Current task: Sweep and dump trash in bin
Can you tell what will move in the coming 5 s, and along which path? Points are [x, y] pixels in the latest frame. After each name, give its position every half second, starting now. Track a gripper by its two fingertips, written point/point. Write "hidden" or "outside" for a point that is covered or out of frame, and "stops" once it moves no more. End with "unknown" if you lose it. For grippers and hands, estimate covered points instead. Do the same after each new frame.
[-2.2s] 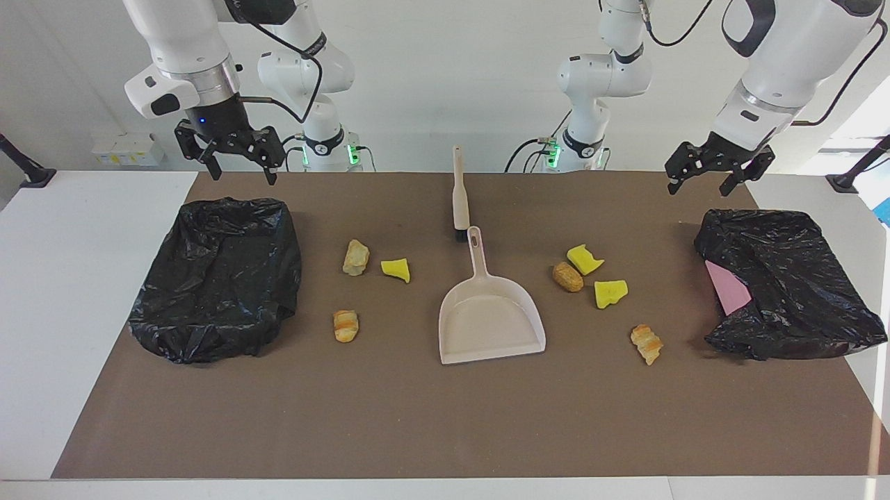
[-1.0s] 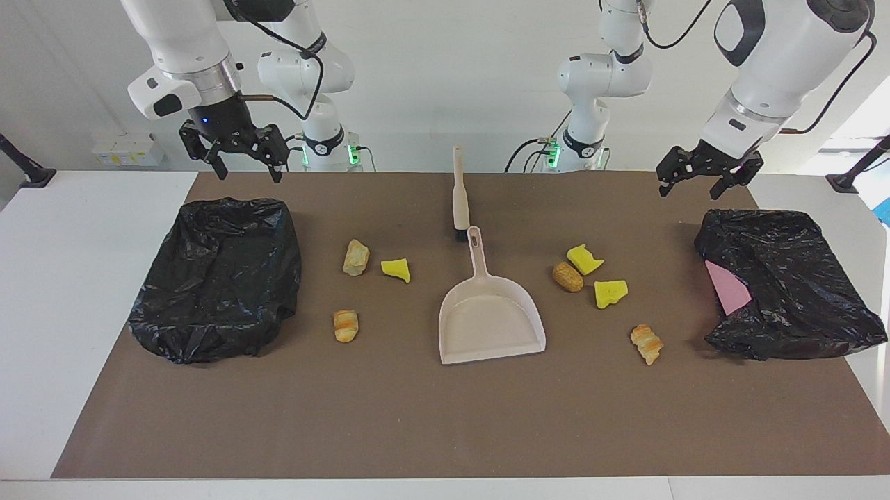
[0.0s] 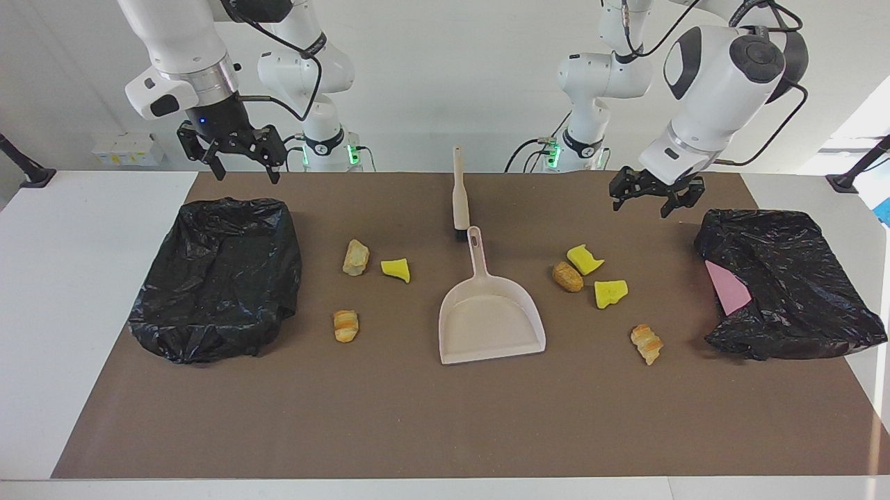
beige dustpan: [489, 312] [489, 312] [489, 312] [489, 312] [489, 312] [489, 312] [489, 314] [482, 311] [474, 301] [469, 289] [471, 276]
beige hand brush with black bristles: [460, 199] [460, 199] [460, 199] [460, 199] [460, 199] [454, 198] [454, 196] [472, 202] [513, 219] [566, 240] [622, 250]
robot's left gripper: [618, 208]/[662, 214] [563, 215]/[603, 223] [516, 200]/[550, 211] [479, 183]/[510, 194] [449, 170]/[479, 178] [446, 177]/[465, 182] [451, 182]/[460, 183] [468, 180]/[476, 181] [501, 198]/[510, 197] [549, 215]/[559, 214] [602, 228]/[611, 225]
robot's right gripper: [224, 177]/[274, 180] [286, 216]/[335, 216] [409, 253]/[452, 249] [452, 258]/[492, 253] [465, 259]/[500, 252] [463, 261]/[492, 256] [468, 269]/[480, 267] [455, 266]/[467, 262] [430, 269]/[439, 261] [415, 269]/[419, 258] [424, 268]/[425, 258]

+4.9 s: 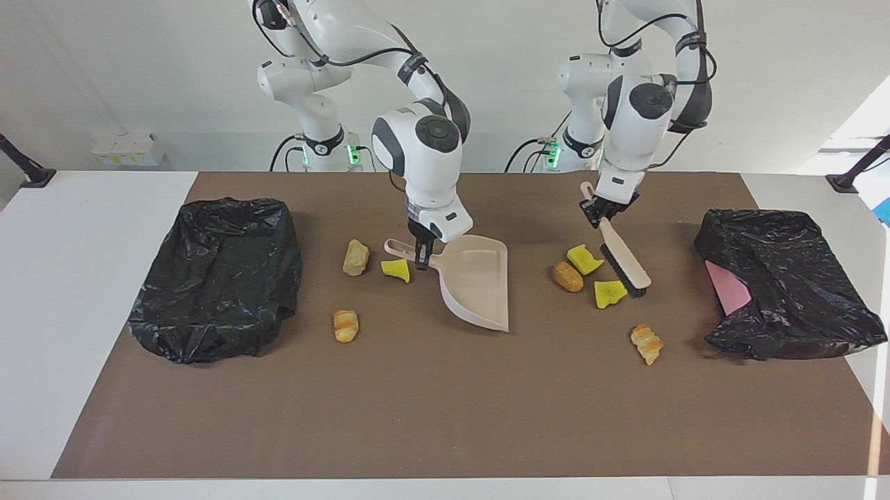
beige hand brush with black bristles: [620, 250] [631, 253] [587, 257] [535, 259] [532, 263] [609, 287] [672, 311] [655, 323] [588, 311] [527, 276] [538, 277]
yellow sponge piece: [584, 260] [584, 260] [558, 256] [518, 248] [501, 244] stops
yellow sponge piece: [609, 293] [609, 293] [578, 304] [542, 310] [534, 304] [534, 304] [534, 304] [534, 304] [523, 301] [478, 286] [474, 279]
brown oval bun: [567, 276] [567, 276] [549, 277] [513, 274] [487, 268] [487, 268] [487, 268] [487, 268] [486, 267] [479, 262] [471, 251]
striped croissant: [645, 343] [645, 343] [645, 343] [645, 343] [645, 343] [645, 343] [645, 343] [626, 337] [567, 315] [498, 278] [491, 268]
robot's left gripper: [594, 226]/[603, 223] [608, 231]/[617, 228] [570, 237]/[580, 235] [512, 230]/[521, 230] [509, 234]/[518, 235] [593, 255]/[603, 254] [671, 281]/[682, 281] [653, 292]/[663, 294] [589, 279]/[599, 282] [524, 241]/[533, 246] [537, 249]/[547, 253]

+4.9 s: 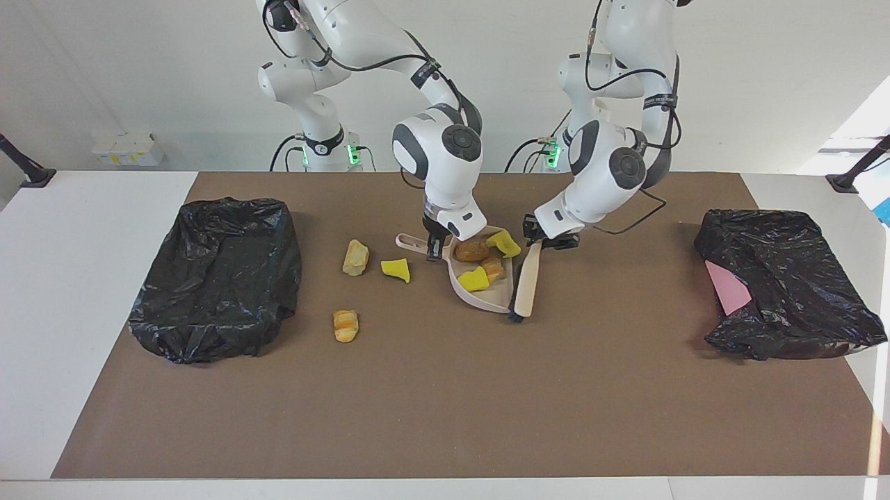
beige dustpan: [478, 268] [478, 268] [475, 268] [443, 267] [368, 258] [267, 246] [218, 237] [211, 238] [213, 237] [211, 232] [186, 224]
beige hand brush with black bristles: [527, 274] [576, 288] [579, 281] [566, 264] [530, 240] [505, 223] stops
yellow sponge piece: [503, 244] [503, 244] [501, 244] [474, 243] [403, 233] [304, 222] [255, 215] [250, 218] [257, 219] [271, 221] [264, 225]
yellow sponge piece: [474, 279] [474, 279] [471, 279] [438, 281] [362, 274] [258, 264] [205, 253] [206, 254] [216, 256] [227, 252] [206, 246]
brown oval bun: [471, 251] [471, 251] [468, 251] [437, 250] [364, 242] [267, 231] [218, 221] [212, 224] [227, 226] [248, 229] [241, 237]
striped croissant: [491, 268] [491, 268] [488, 268] [461, 267] [389, 260] [290, 251] [239, 243] [236, 245] [245, 248] [262, 251] [259, 255]
robot's left gripper: [529, 245]/[538, 249] [580, 259]/[590, 261] [567, 252]/[577, 252] [556, 239]/[565, 239] [515, 215]/[525, 214] [491, 201]/[500, 200] [495, 213]/[526, 212] [543, 249]/[579, 248] [595, 270]/[636, 271] [639, 249]/[682, 251] [658, 229]/[704, 231]
robot's right gripper: [431, 260]/[432, 249] [431, 260]/[432, 249] [431, 259]/[432, 249] [390, 259]/[392, 248] [307, 253]/[309, 241] [200, 243]/[205, 231] [151, 227]/[157, 216] [148, 233]/[151, 221] [145, 234]/[147, 222] [160, 215]/[163, 203] [141, 208]/[144, 196]

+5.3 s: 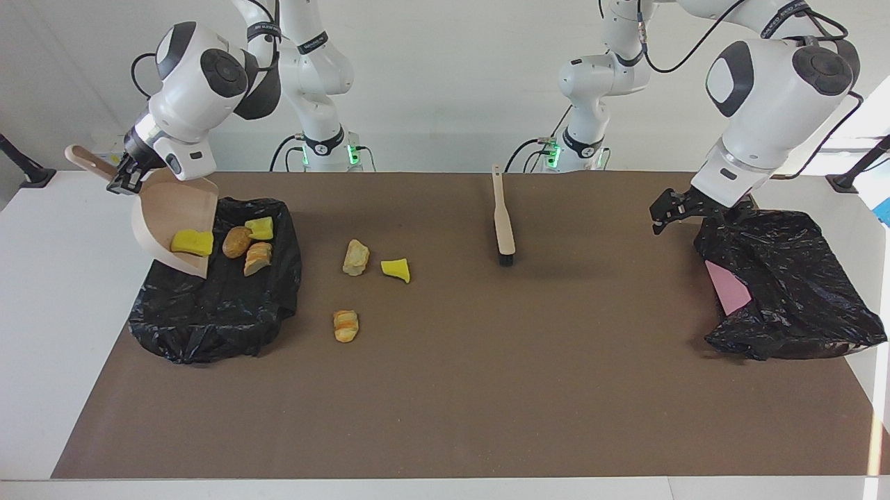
beige dustpan: [168, 218] [172, 201] [177, 196] [215, 223] [293, 278] [385, 309] [466, 317] [501, 323] [515, 323] stops
yellow sponge piece: [192, 242] [219, 258] [230, 277] stops
robot's left gripper: [659, 231]/[705, 233] [663, 226]/[711, 228] [673, 218]/[722, 220] [671, 217]/[721, 221] [670, 216]/[720, 221] [666, 212]/[714, 217] stops
robot's right gripper: [112, 189]/[116, 177] [130, 170]/[134, 157] [118, 153]/[124, 141] [155, 180]/[165, 170] [249, 225]/[263, 218] [360, 253]/[374, 250] [452, 260]/[466, 260] [489, 272]/[502, 271] [501, 272]/[514, 271] [500, 274]/[517, 273] [495, 245]/[529, 244]

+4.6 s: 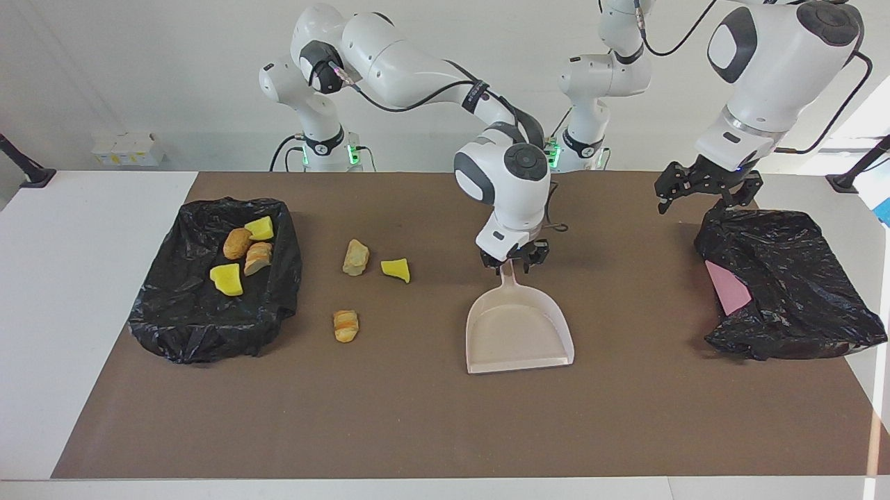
beige dustpan: [517, 324] [517, 324] [517, 324] [517, 324] [517, 324] [517, 324] [521, 327] [529, 338] [569, 345] [610, 332] [625, 320]
beige hand brush with black bristles: hidden [503, 222] [503, 222] [503, 222] [503, 222] [503, 222] [503, 222] [503, 222] [503, 222] [501, 222] [442, 220]
robot's left gripper: [664, 211]/[713, 216] [658, 213]/[707, 219] [612, 233]/[659, 240] [533, 258]/[575, 264] [498, 269]/[536, 272] [493, 267]/[521, 268] [499, 265]/[513, 265] [515, 271]/[528, 272] [565, 277]/[580, 279] [627, 262]/[642, 268] [669, 261]/[682, 270]
robot's right gripper: [499, 272]/[523, 271] [493, 231]/[528, 230] [494, 192]/[526, 191] [485, 188]/[514, 187] [492, 186]/[505, 185] [499, 186]/[502, 185] [491, 186]/[508, 185] [492, 186]/[509, 186] [496, 188]/[505, 187] [493, 189]/[502, 189] [440, 179]/[450, 180]

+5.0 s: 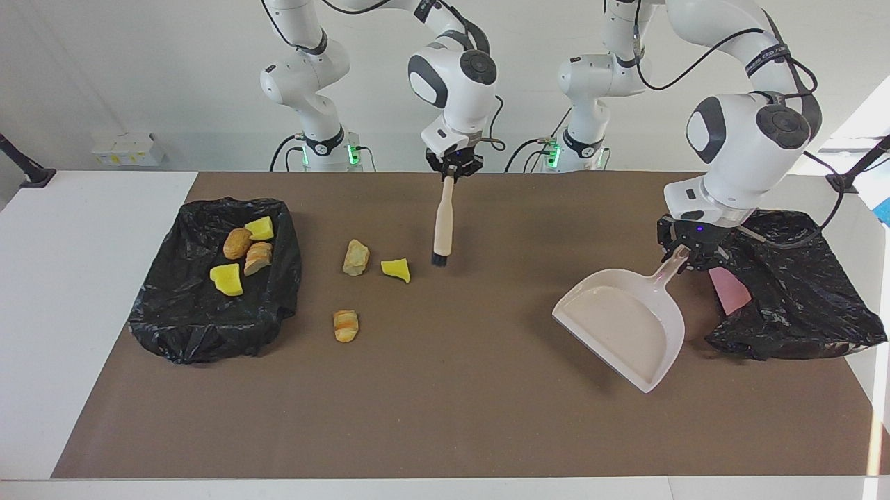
beige dustpan: [626, 321] [607, 299] [541, 286] [499, 274] [474, 264] [474, 264] [476, 268] [477, 275] [477, 276] [474, 270] [472, 269]
beige hand brush with black bristles: [444, 219] [369, 225] [340, 228] [349, 233] [393, 235] [438, 223] [432, 232] [373, 282] [327, 312] [357, 307] [421, 274]
pale bread chunk: [356, 257] [356, 257] [356, 257] [356, 257] [405, 257] [455, 249] [470, 253] [473, 260] [472, 261] [468, 254] [465, 250]
small yellow sponge wedge: [396, 269] [396, 269] [396, 269] [396, 269] [425, 275] [471, 287] [479, 291] [485, 297] [489, 298] [486, 290] [484, 288]
small striped bread roll: [345, 325] [345, 325] [345, 325] [345, 325] [345, 325] [345, 325] [345, 325] [345, 325] [345, 325] [374, 318] [450, 282]
robot's left gripper: [668, 261]/[682, 270] [667, 260]/[675, 272] [602, 263]/[606, 275] [557, 258]/[559, 269] [530, 251]/[532, 261] [531, 251]/[532, 262] [534, 253]/[536, 263] [534, 253]/[538, 263] [533, 251]/[538, 260] [529, 241]/[534, 250] [527, 239]/[533, 248]
robot's right gripper: [442, 179]/[452, 181] [381, 183]/[391, 187] [352, 191]/[361, 195] [364, 196]/[373, 200] [402, 193]/[412, 195] [433, 183]/[443, 182] [421, 186]/[431, 185] [366, 236]/[377, 236] [318, 261]/[329, 262] [338, 259]/[349, 259] [415, 225]/[425, 223]

